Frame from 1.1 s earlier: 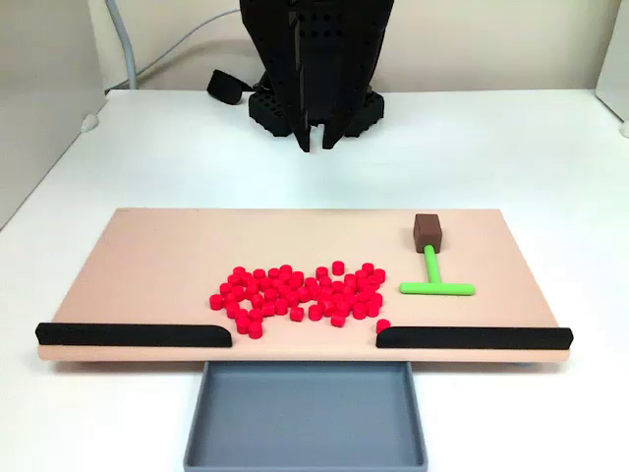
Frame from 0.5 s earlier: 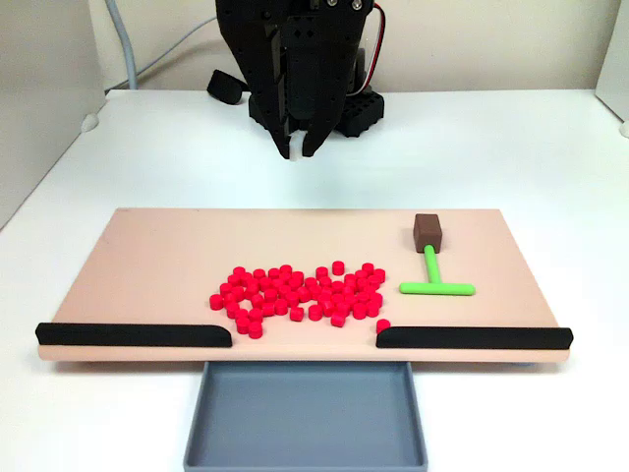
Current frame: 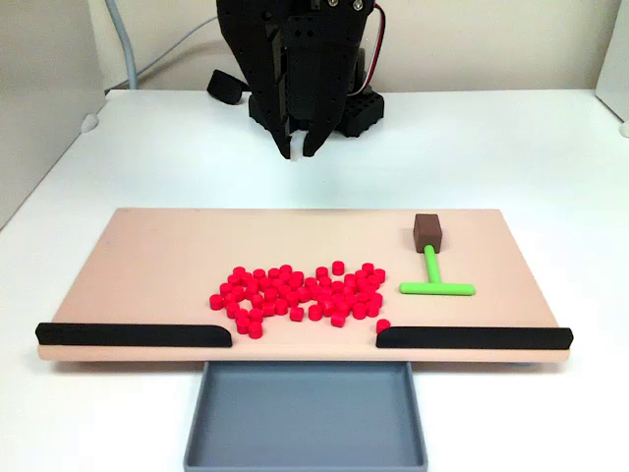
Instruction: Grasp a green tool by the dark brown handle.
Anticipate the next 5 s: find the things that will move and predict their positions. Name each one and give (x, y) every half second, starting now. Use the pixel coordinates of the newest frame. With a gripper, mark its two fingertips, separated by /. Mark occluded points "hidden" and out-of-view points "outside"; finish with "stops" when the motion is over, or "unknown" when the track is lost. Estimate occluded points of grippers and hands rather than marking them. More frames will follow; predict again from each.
gripper: (294, 158)/(294, 158) (303, 163)/(303, 163) (350, 175)/(351, 175) (399, 184)/(399, 184) (404, 191)/(437, 191) (405, 206)/(447, 206) (403, 221)/(444, 220) (400, 238)/(440, 238) (402, 243)/(434, 243) (410, 241)/(438, 241) (411, 238)/(427, 238)

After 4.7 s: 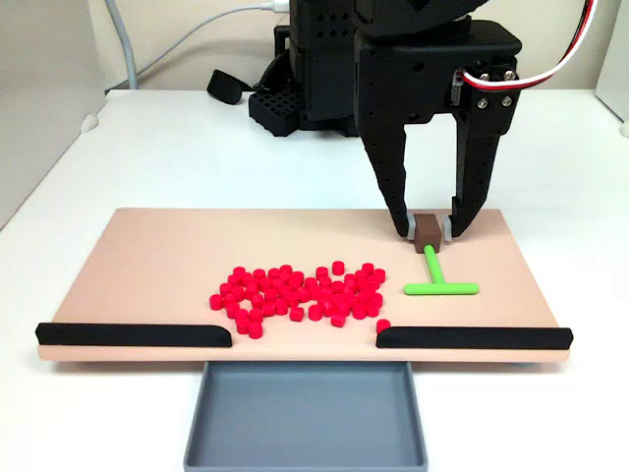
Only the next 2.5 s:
green T-shaped tool with brown handle: (433, 258) (435, 253) (436, 200) (310, 174) (305, 174) (302, 174)
gripper: (411, 239)/(439, 240) (412, 235)/(428, 235) (412, 190)/(429, 190) (298, 164)/(315, 164) (273, 163)/(290, 164) (291, 163)/(308, 164)

